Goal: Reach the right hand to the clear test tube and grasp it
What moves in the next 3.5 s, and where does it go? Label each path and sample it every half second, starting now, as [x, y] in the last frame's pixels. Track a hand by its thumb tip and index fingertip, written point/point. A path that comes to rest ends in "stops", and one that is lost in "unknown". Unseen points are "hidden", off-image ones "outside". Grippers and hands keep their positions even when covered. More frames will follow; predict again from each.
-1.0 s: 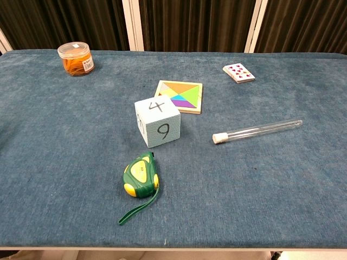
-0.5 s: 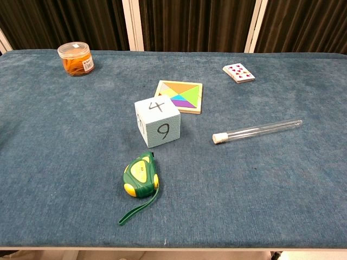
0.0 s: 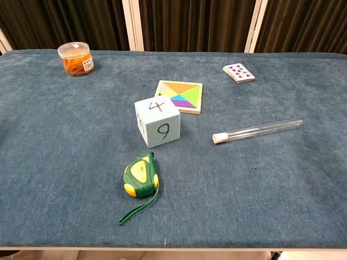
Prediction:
clear test tube with white stopper: [257, 131] [257, 131] [257, 131] [257, 131] [257, 131] [254, 129] [248, 127] [241, 119]
right robot hand: outside [267, 113]/[253, 96] [264, 124]/[250, 109] [257, 134]/[246, 121] [250, 136]/[243, 126] [244, 135]/[239, 127] [238, 133]/[234, 125] [230, 124]/[227, 115]

